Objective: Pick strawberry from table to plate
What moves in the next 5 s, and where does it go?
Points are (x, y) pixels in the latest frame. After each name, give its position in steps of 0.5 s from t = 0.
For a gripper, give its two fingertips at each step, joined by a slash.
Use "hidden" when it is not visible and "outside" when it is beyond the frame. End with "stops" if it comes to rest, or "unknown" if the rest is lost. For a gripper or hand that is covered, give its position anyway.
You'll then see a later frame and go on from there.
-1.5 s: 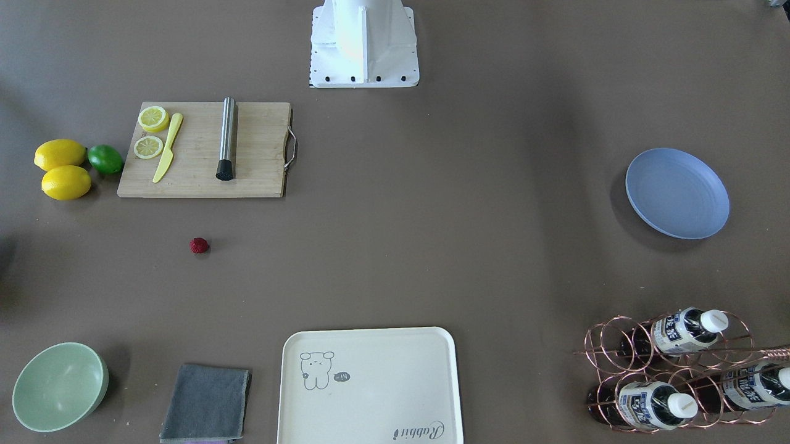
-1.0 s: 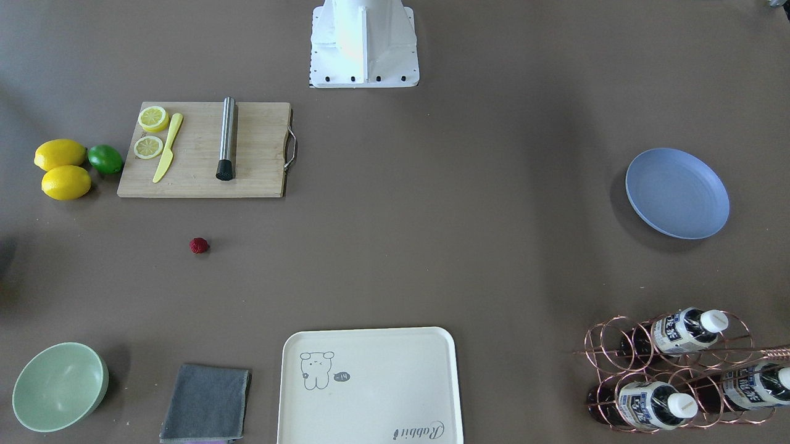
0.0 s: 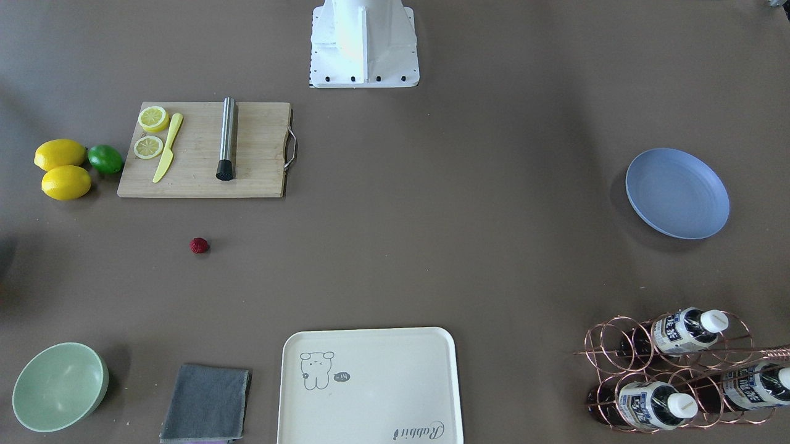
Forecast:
blue plate: (678, 194) (678, 194) (678, 194) (678, 194) (678, 194) (678, 194) (663, 193) (631, 191) (600, 190) (542, 188) (449, 188)
robot's left gripper: outside outside/(755, 194) (765, 201)/(729, 192) (752, 199)/(718, 190) (747, 198)/(712, 189) (728, 196)/(702, 189) (717, 192)/(712, 191) (718, 190)/(717, 189) (691, 196)/(689, 195) (584, 184)/(582, 184) (476, 180)/(474, 180)
robot's right gripper: outside outside outside outside outside outside outside outside outside (12, 218)/outside (76, 230)/(24, 233)

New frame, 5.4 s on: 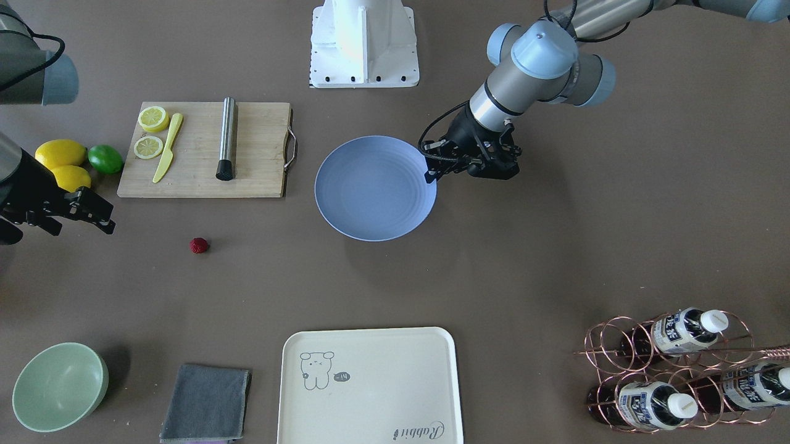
blue plate: (375, 187) (368, 186) (362, 184) stops
red strawberry: (199, 245) (199, 245) (199, 245) (199, 245) (199, 245) (199, 245) (198, 246) (198, 246) (223, 237) (271, 219) (310, 203)
robot's left gripper: (431, 181)/(429, 181) (415, 181)/(413, 181) (411, 175)/(409, 175) (413, 173)/(401, 172) (439, 184)/(401, 181) (448, 190)/(410, 186) (450, 191)/(412, 187) (451, 191)/(413, 187) (482, 202)/(442, 196) (570, 210)/(526, 199) (682, 207)/(634, 196)
robot's right gripper: (110, 230)/(60, 231) (159, 228)/(111, 228) (173, 231)/(126, 231) (189, 242)/(142, 241) (204, 252)/(160, 253) (215, 248)/(171, 249) (218, 248)/(178, 249) (209, 251)/(193, 251) (218, 247)/(202, 248) (270, 227)/(254, 229) (331, 201)/(316, 204)

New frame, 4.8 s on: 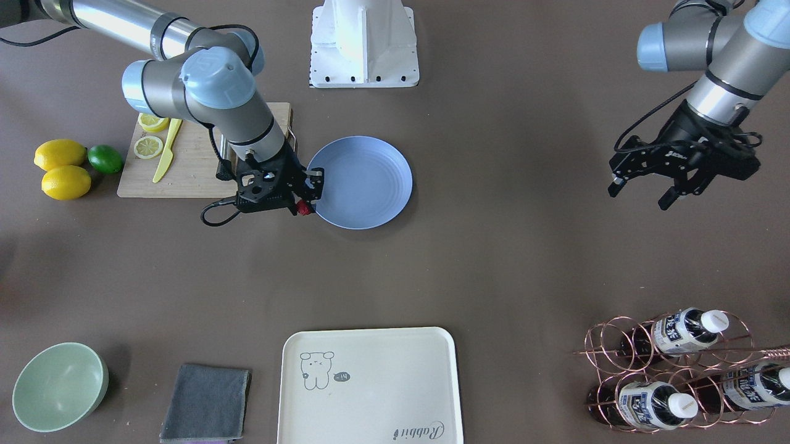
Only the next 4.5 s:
red strawberry: (304, 207) (325, 193) (346, 179) (358, 173) stops
robot's left gripper: (655, 207)/(608, 195) (721, 204)/(671, 195) (748, 201)/(697, 192) (751, 199)/(701, 191) (753, 199)/(703, 190) outside/(751, 173) outside/(781, 152) outside/(789, 147) outside outside
robot's right gripper: (312, 211)/(297, 214) (359, 182)/(344, 184) (366, 175)/(351, 178) (366, 178)/(349, 181) (364, 177)/(322, 183) (279, 187)/(231, 191) (82, 210)/(24, 220) outside outside outside

